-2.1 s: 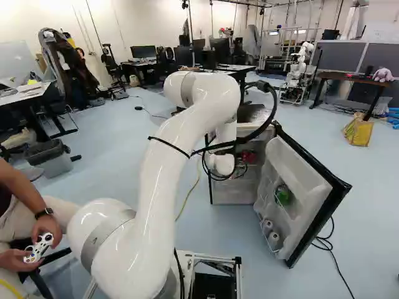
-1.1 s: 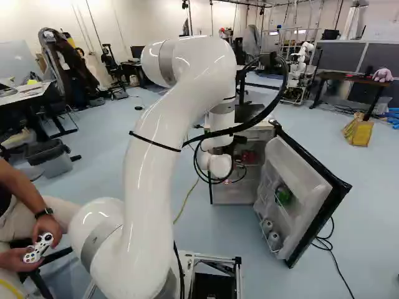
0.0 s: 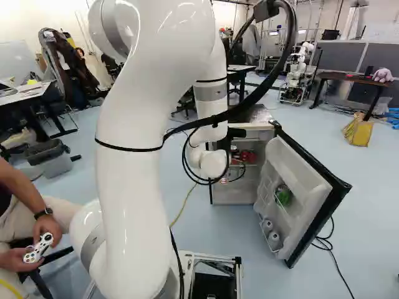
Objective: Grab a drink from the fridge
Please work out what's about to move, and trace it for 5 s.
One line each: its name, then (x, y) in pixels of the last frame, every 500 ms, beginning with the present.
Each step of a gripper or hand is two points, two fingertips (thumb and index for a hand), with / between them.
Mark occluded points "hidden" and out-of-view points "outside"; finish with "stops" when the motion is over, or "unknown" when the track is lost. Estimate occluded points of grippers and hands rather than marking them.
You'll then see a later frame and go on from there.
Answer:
red soda can: (234, 154) (234, 152) (234, 151) (233, 146) (233, 139) (233, 132) (233, 126) (234, 121) (234, 119) (234, 116) (234, 115)
robot gripper: (229, 153)/(239, 153) (229, 151)/(239, 151) (228, 149)/(239, 149) (228, 145)/(238, 145) (228, 138)/(238, 138) (228, 131)/(239, 131) (228, 124)/(239, 125) (228, 119)/(239, 119) (228, 116)/(239, 116) (229, 114)/(239, 114) (229, 111)/(239, 112)

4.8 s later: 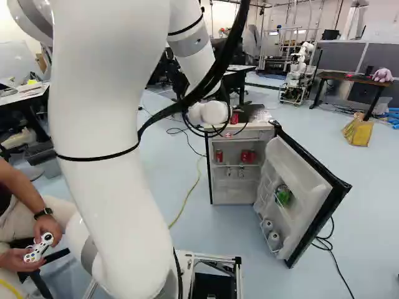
robot gripper: (229, 112)/(239, 113) (229, 110)/(239, 111) (229, 109)/(239, 110) (230, 108)/(240, 109) (231, 109)/(240, 109) (230, 109)/(242, 110) (226, 109)/(246, 110) (224, 109)/(246, 110) (222, 109)/(246, 110) (221, 110)/(246, 111) (220, 112)/(247, 114)
hand on the left: (32, 250)/(45, 260) (32, 250)/(45, 260) (32, 250)/(45, 260) (32, 250)/(45, 260) (31, 252)/(45, 260) (30, 257)/(46, 260) stops

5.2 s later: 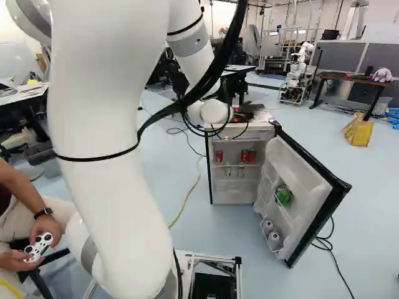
robot gripper: (220, 113)/(248, 115) (228, 114)/(259, 117) (237, 114)/(269, 119) (245, 115)/(279, 121) (259, 114)/(294, 122) (274, 115)/(309, 128) (288, 121)/(325, 137) (296, 130)/(334, 149) (302, 137)/(339, 158) (308, 139)/(345, 161) (313, 139)/(351, 161)
hand on the left: (29, 256)/(44, 259) (31, 253)/(44, 258) (32, 251)/(44, 258) stops

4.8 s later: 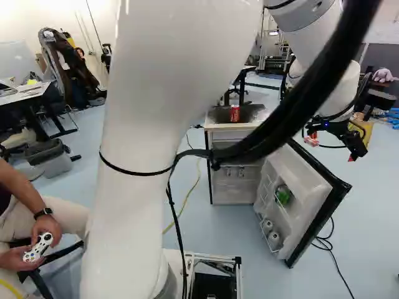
black mini fridge door: (295, 194) (295, 194) (295, 194) (295, 194) (295, 194) (295, 194) (295, 194) (295, 194) (295, 194) (291, 195) (284, 196)
robot gripper: (311, 140)/(349, 161) (315, 138)/(353, 160) (322, 140)/(360, 161) (325, 145)/(361, 165) (325, 149)/(358, 170) (322, 155)/(354, 176) (321, 158)/(352, 180) (318, 160)/(350, 183) (316, 162)/(348, 186) (313, 164)/(343, 189) (307, 166)/(337, 192)

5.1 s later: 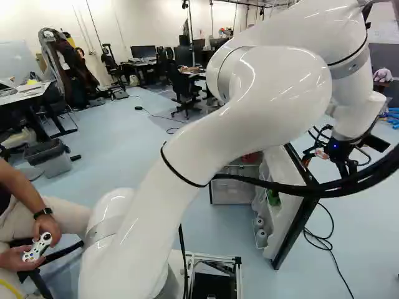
black mini fridge door: (283, 196) (274, 196) (265, 194) (257, 191) (252, 188) (250, 186) (248, 183) (246, 181) (245, 179) (243, 176) (243, 173)
robot gripper: (305, 166)/(335, 192) (296, 168)/(325, 194) (286, 169)/(314, 195) (275, 170)/(303, 194) (264, 170)/(292, 193) (256, 170)/(283, 190) (247, 170)/(275, 187) (241, 166)/(269, 181) (236, 159)/(266, 173) (231, 153)/(262, 164) (226, 148)/(256, 158)

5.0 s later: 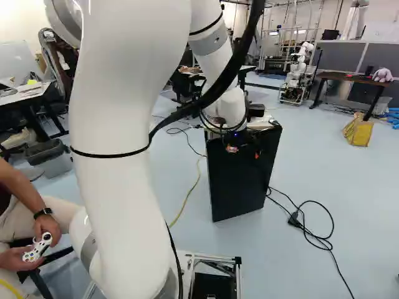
robot gripper: (226, 148)/(256, 158) (220, 145)/(251, 155) (216, 143)/(247, 153) (216, 141)/(245, 150) (216, 140)/(243, 147) (215, 140)/(242, 145) (215, 139)/(241, 144) (214, 139)/(241, 142) (214, 137)/(241, 140) (213, 135)/(242, 138) (213, 133)/(242, 136)

